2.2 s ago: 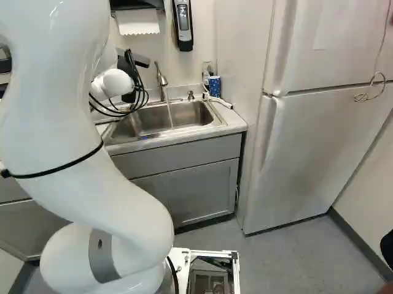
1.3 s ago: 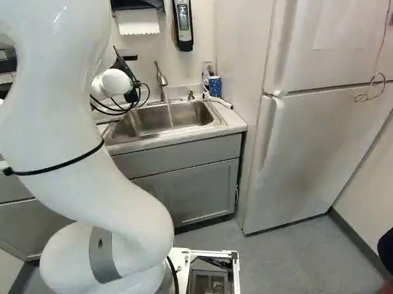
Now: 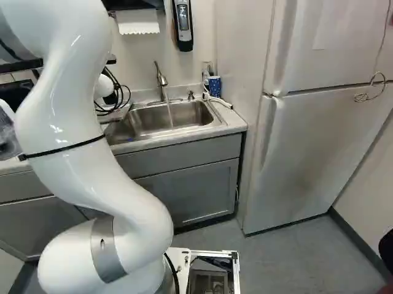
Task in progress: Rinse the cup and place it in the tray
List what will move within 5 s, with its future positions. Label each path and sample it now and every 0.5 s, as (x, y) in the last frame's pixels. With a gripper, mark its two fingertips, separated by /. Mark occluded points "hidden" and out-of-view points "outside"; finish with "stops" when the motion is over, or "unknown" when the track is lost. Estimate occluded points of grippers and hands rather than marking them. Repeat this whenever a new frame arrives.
dark blue cup: (107, 92) (103, 97) (100, 101) (101, 106) (101, 107) (101, 105) stops
black gripper with orange tips: (98, 89)/(114, 86) (94, 94)/(110, 90) (91, 98)/(108, 95) (92, 103)/(109, 99) (92, 104)/(109, 99) (88, 101)/(112, 96) (82, 97)/(115, 91) (80, 91)/(114, 86) (81, 86)/(115, 82) (85, 78)/(119, 75) (90, 70)/(125, 68)

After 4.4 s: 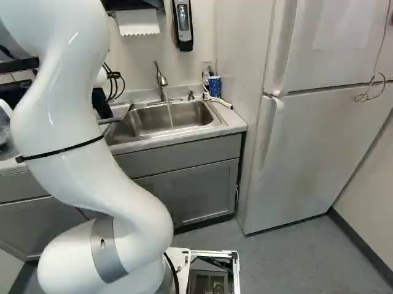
black gripper with orange tips: (84, 80)/(118, 77) (89, 71)/(124, 70) (98, 64)/(132, 64) (109, 59)/(142, 59) (119, 54)/(152, 54) (130, 53)/(163, 53) (137, 54)/(170, 55) (143, 56)/(175, 58) (146, 57)/(177, 59) stops

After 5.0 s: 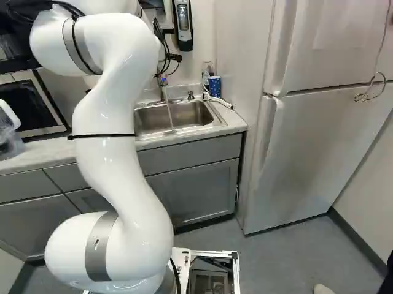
black gripper with orange tips: (148, 59)/(179, 61) (150, 58)/(181, 60) (150, 59)/(181, 61) (149, 60)/(181, 62) (149, 62)/(181, 64) (150, 64)/(181, 66) (149, 70)/(180, 71) (150, 81)/(179, 80) (151, 94)/(179, 93) (151, 100)/(179, 98) (149, 92)/(177, 92)

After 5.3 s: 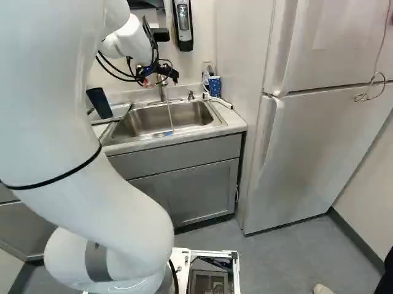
black gripper with orange tips: (147, 85)/(176, 85) (144, 70)/(175, 71) (142, 56)/(175, 58) (143, 50)/(177, 52) (146, 51)/(178, 52) (148, 54)/(180, 56) (150, 58)/(181, 60) (151, 61)/(183, 64) (150, 63)/(182, 66) stops

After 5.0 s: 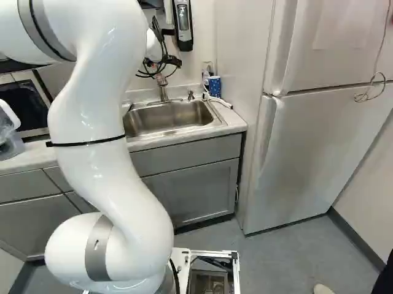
black gripper with orange tips: (149, 65)/(180, 68) (149, 71)/(179, 73) (149, 83)/(177, 85) (149, 92)/(176, 92) (147, 91)/(175, 91) (144, 79)/(174, 80) (142, 63)/(174, 65) (145, 57)/(178, 59) (149, 56)/(182, 58) (151, 58)/(183, 61) (151, 62)/(183, 65)

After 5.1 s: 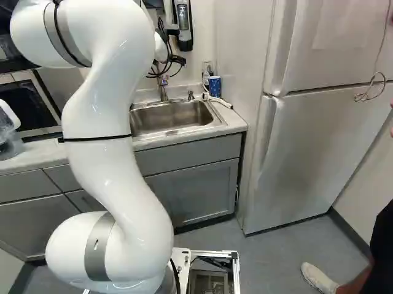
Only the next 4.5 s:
black gripper with orange tips: (152, 62)/(184, 66) (152, 65)/(183, 68) (150, 64)/(181, 67) (148, 64)/(180, 66) (147, 66)/(178, 69) (147, 79)/(177, 81) (148, 96)/(176, 96) (149, 103)/(177, 102) stops

